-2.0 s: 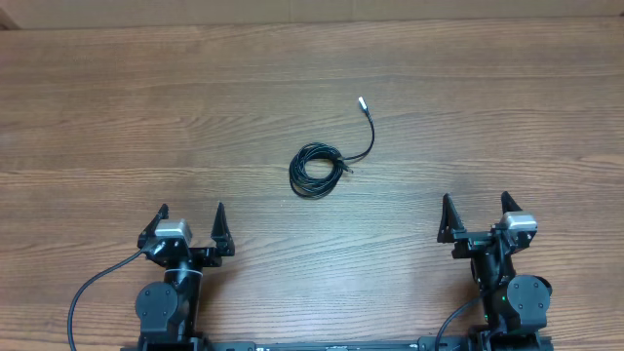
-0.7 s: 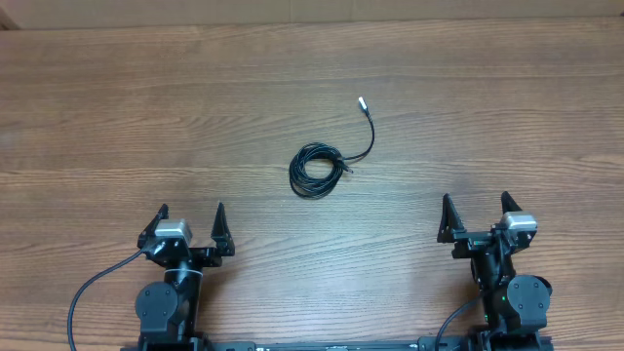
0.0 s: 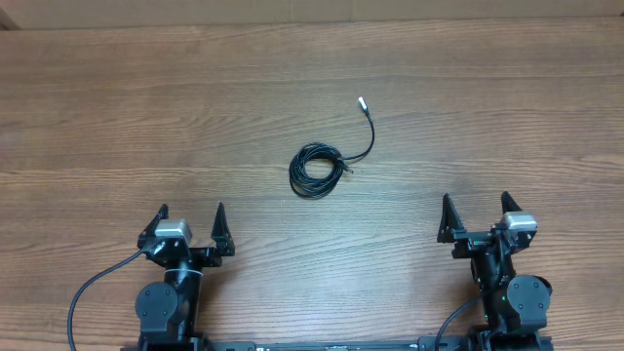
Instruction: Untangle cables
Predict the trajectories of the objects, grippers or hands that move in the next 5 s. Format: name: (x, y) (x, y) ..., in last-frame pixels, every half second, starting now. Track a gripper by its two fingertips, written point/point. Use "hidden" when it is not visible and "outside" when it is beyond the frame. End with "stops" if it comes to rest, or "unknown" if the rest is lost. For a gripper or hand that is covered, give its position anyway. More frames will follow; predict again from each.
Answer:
bundle of black cables: (324, 167) (324, 167) (324, 167) (324, 167) (324, 167) (324, 167) (324, 167) (323, 171) (323, 166) (336, 161) (357, 161)
robot's left gripper: (168, 207)/(219, 205) (170, 217)/(220, 213) (170, 209)/(222, 204) (186, 191)/(235, 185) (230, 154)/(275, 152) (276, 159)/(313, 160) (288, 165)/(305, 166) (296, 169)/(296, 169) (312, 150)/(312, 150) (340, 142)/(340, 142) (360, 149)/(360, 149)
robot's right gripper: (448, 196)/(500, 194) (449, 200)/(500, 201) (454, 189)/(506, 193) (437, 171)/(487, 175) (427, 168)/(474, 170) (427, 169)/(474, 170) (427, 169)/(474, 170) (427, 169)/(474, 170) (416, 172)/(459, 171) (382, 168)/(403, 164) (371, 149)/(371, 149)

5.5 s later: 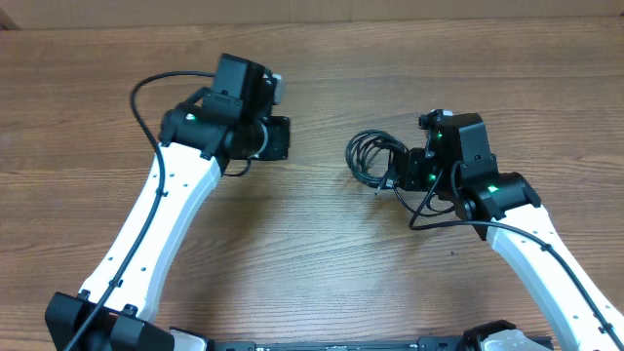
bundle of black cables: (376, 161) (337, 167) (343, 165) (321, 155) (252, 151) (341, 156) (368, 174) (369, 177) (369, 177) (364, 170) (372, 155)
robot's left gripper: (278, 142)/(278, 142) (289, 150)/(309, 148) (331, 155)/(331, 155) (265, 128)/(265, 128) (228, 114)/(228, 114) (277, 119)/(282, 119) (253, 144)/(278, 141) (323, 155)/(347, 158) (355, 175)/(372, 179) (357, 156)/(357, 156) (371, 128)/(371, 128)
robot's right gripper: (401, 161)/(401, 161) (359, 161)/(359, 161) (364, 162)/(365, 162) (418, 162)/(421, 162) (413, 155)/(439, 160) (380, 159)/(411, 160) (386, 176)/(420, 178) (403, 170)/(449, 175) (415, 162)/(462, 170) (403, 163)/(449, 170) (386, 147)/(414, 148)

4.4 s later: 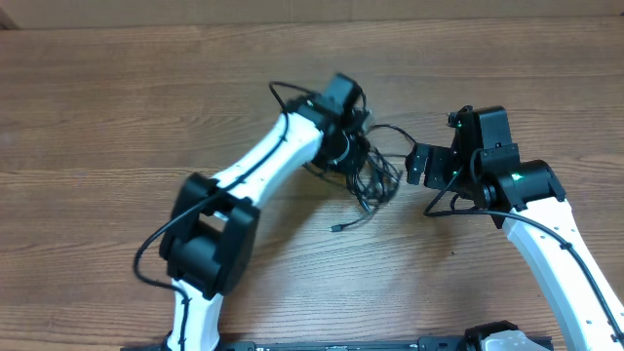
bundle of black cables: (363, 172) (371, 157) (371, 147) (333, 138) (330, 148) (323, 137) (356, 136) (382, 144) (378, 136) (370, 135) (354, 175)
robot's left gripper: (357, 167)/(357, 167) (370, 126)/(370, 126) (372, 136)/(372, 136) (322, 112)/(322, 112) (328, 119)/(328, 119) (328, 115)/(328, 115) (353, 119)/(353, 119) (281, 122)/(282, 122) (194, 106)/(194, 106) (154, 102)/(159, 99) (208, 109)/(241, 101)
robot's right gripper: (408, 163)/(456, 170) (383, 150)/(418, 151) (405, 147)/(411, 149) (381, 144)/(403, 149) (349, 157)/(363, 155) (347, 158)/(361, 154) (361, 148)/(363, 148) (423, 164)/(423, 164) (458, 161)/(458, 161) (436, 124)/(436, 124) (369, 149)/(369, 149)

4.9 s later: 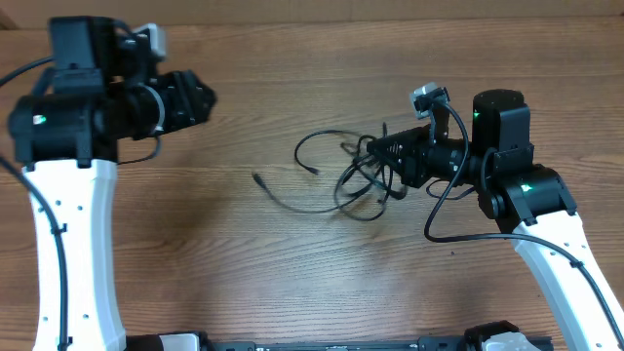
bundle of black cables: (356, 175) (347, 172) (354, 153) (357, 143) (355, 147) (354, 149) (353, 150) (353, 150) (344, 149) (332, 147) (318, 144)
robot's left gripper: (193, 107)/(221, 98) (288, 126)/(320, 128) (330, 127)/(358, 118) (361, 103)/(370, 97) (345, 129)/(365, 117) (322, 144)/(349, 132) (316, 160)/(350, 147) (304, 172)/(340, 161) (318, 158)/(354, 149) (347, 152)/(347, 152) (270, 130)/(270, 130)
robot's right gripper: (370, 147)/(370, 147) (367, 148)/(367, 148) (371, 107)/(371, 107) (368, 110)/(368, 110) (368, 110)/(368, 110) (368, 109)/(368, 109) (367, 110)/(367, 110) (367, 110)/(367, 110) (367, 110)/(367, 110) (368, 114)/(368, 114) (433, 149)/(434, 149)

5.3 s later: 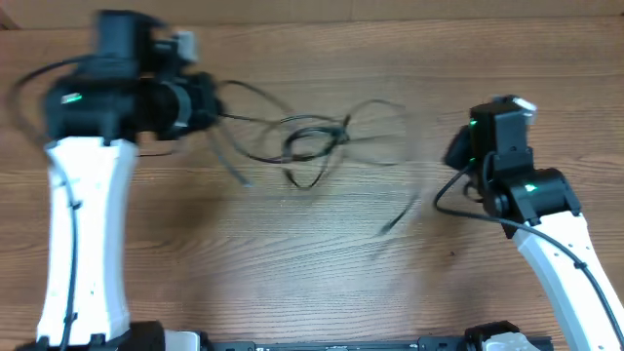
bundle of black cables: (307, 141) (258, 143) (325, 155) (342, 193) stops
robot's left gripper: (218, 108)/(219, 108) (245, 90)/(245, 90) (236, 105)/(267, 103) (252, 126)/(284, 126) (301, 191)/(331, 190) (330, 200)/(359, 191) (324, 208)/(345, 200) (313, 203)/(327, 199) (322, 200)/(323, 199) (300, 120)/(300, 120) (277, 145)/(283, 144)
robot's right gripper: (462, 139)/(479, 147) (405, 119)/(438, 123) (398, 139)/(432, 141) (409, 150)/(444, 154) (429, 154)/(473, 164) (429, 155)/(473, 165) (429, 155)/(473, 165) (429, 155)/(473, 165) (429, 155)/(473, 165) (427, 155)/(475, 166) (402, 168)/(443, 178)

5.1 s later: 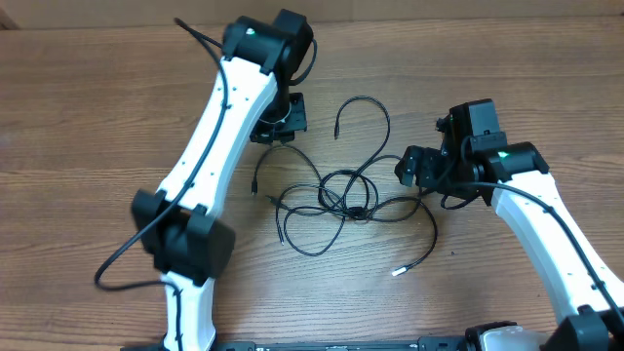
bundle of black cables: (344, 195) (344, 195) (344, 195) (343, 175) (342, 165) (341, 165) (325, 162) (314, 196) (316, 221) stops
robot's left gripper: (274, 143)/(281, 142) (213, 210)/(242, 202) (244, 212)/(272, 200) (280, 206)/(307, 195) (305, 186)/(331, 175) (304, 172)/(333, 159) (304, 178)/(324, 169) (246, 182)/(259, 174) (269, 186)/(290, 180) (287, 198)/(314, 199) (282, 197)/(308, 211)
robot's right gripper: (399, 171)/(440, 181) (368, 188)/(403, 189) (369, 204)/(378, 204) (351, 164)/(351, 164) (340, 141)/(340, 141) (334, 140)/(334, 140) (333, 128)/(333, 128) (417, 108)/(417, 108) (388, 168)/(414, 171) (365, 184)/(393, 183) (367, 180)/(395, 179)

